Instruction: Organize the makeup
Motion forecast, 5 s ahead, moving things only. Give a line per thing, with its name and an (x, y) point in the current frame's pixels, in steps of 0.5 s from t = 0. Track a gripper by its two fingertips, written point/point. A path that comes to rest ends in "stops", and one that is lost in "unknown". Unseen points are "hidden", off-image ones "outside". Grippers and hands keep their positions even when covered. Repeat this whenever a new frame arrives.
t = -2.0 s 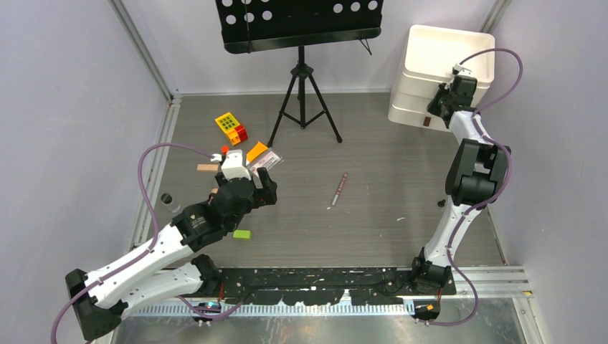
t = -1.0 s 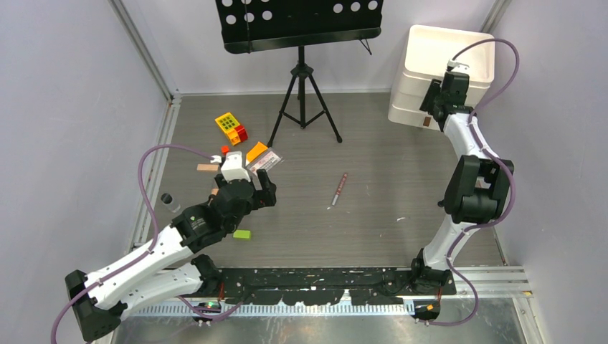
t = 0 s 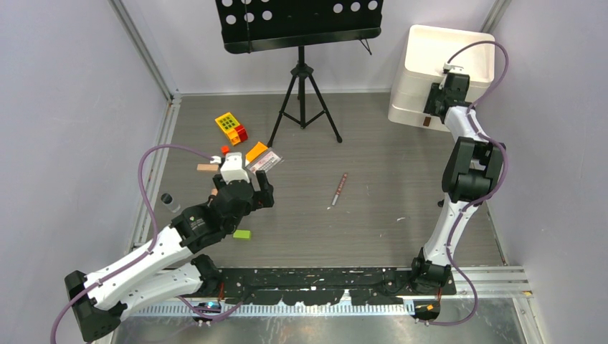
cream drawer organizer: (441, 78) (441, 78) (441, 78) (441, 78) (440, 79) (436, 84) (432, 93) (428, 104) (423, 115) (418, 127) (414, 135)
robot's right gripper: (428, 108)/(438, 110) (430, 108)/(430, 108) (428, 109)/(428, 109) (427, 117)/(427, 117) (420, 126)/(420, 126) (398, 132)/(398, 132) (397, 144)/(397, 144) (397, 155)/(397, 155) (394, 172)/(394, 172) (388, 182)/(388, 182) (376, 192)/(376, 192)

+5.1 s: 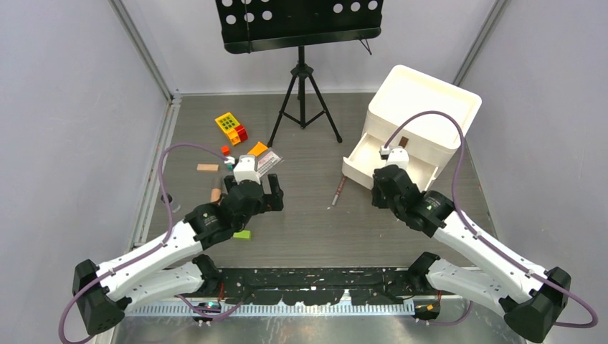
slim red lip gloss tube: (339, 189) (339, 189) (339, 189) hidden hidden hidden hidden hidden hidden (390, 164) (393, 175)
robot's left gripper: (253, 192)/(282, 192) (273, 187)/(300, 193) (313, 196)/(336, 207) (326, 189)/(345, 198) (336, 191)/(344, 195) (328, 198)/(330, 199) (304, 203)/(307, 204) (325, 175)/(327, 178) (363, 153)/(364, 156) (379, 160)/(379, 164) (391, 157)/(385, 174)
robot's right gripper: (373, 192)/(380, 191) (376, 183)/(391, 183) (382, 180)/(398, 180) (387, 180)/(403, 180) (388, 180)/(404, 180) (388, 179)/(404, 180) (387, 180)/(404, 180) (393, 177)/(410, 177) (436, 164)/(455, 165) (445, 175)/(463, 177) (443, 177)/(462, 180)

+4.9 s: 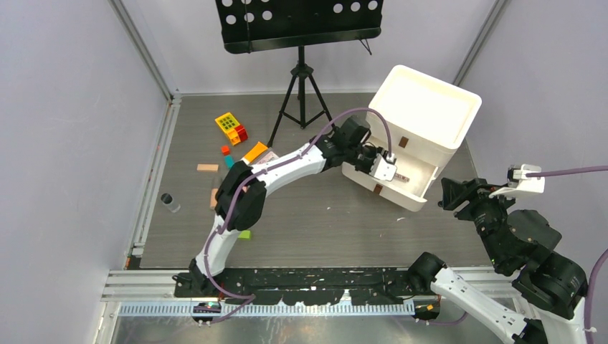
robot's left gripper: (387, 163)/(384, 172) (388, 152)/(382, 178) (343, 139)/(354, 170) (260, 152)/(285, 158) (257, 152)/(279, 154) (261, 154)/(281, 156) (271, 161)/(290, 163) (262, 162)/(283, 165) (262, 152)/(282, 155) (260, 154)/(280, 157) (259, 159)/(279, 160)
robot's right gripper: (443, 177)/(462, 179) (443, 178)/(462, 180) (417, 173)/(437, 173) (378, 175)/(397, 172) (368, 180)/(385, 177) (369, 182)/(386, 180) (367, 184)/(384, 182) stops

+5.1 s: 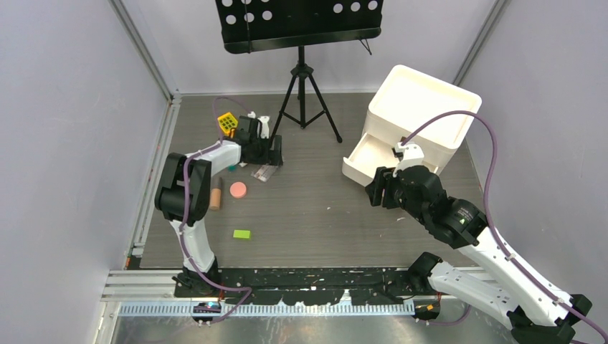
clear false eyelash case: (267, 169) (277, 176) (288, 180) (289, 179) (285, 182) (280, 184) (279, 185) (279, 184) (279, 184) (278, 181) (285, 166)
robot's left gripper: (261, 162)/(282, 163) (269, 173)/(292, 176) (281, 181)/(304, 189) (277, 181)/(300, 185) (282, 179)/(299, 182) (272, 182)/(290, 185) (272, 183)/(290, 187) (273, 183)/(290, 186) (273, 183)/(290, 186) (270, 181)/(288, 185) (272, 166)/(290, 172)
robot's right gripper: (367, 188)/(384, 185) (365, 189)/(381, 187) (365, 189)/(381, 187) (368, 187)/(385, 185) (379, 177)/(398, 177) (382, 158)/(403, 161) (395, 141)/(415, 150) (399, 138)/(415, 147) (401, 141)/(406, 144) (402, 144)/(402, 144) (391, 159)/(391, 159)

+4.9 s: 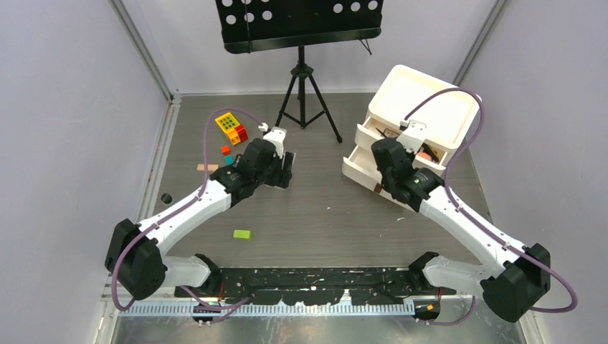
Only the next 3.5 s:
clear false eyelash case: (284, 169) (297, 135) (319, 133) (354, 137) (391, 145) (395, 150) (392, 150) (389, 150)
robot's left gripper: (272, 170)/(290, 175) (283, 140)/(301, 149) (303, 135)/(317, 148) (341, 131)/(346, 151) (388, 137)/(383, 159) (398, 149)/(389, 169) (399, 138)/(388, 169) (376, 118)/(375, 154)
robot's right gripper: (392, 157)/(392, 157) (380, 171)/(381, 171) (369, 178)/(379, 179) (417, 158)/(430, 161) (432, 167)/(446, 170) (439, 172)/(452, 176) (438, 173)/(451, 177) (421, 169)/(435, 172)

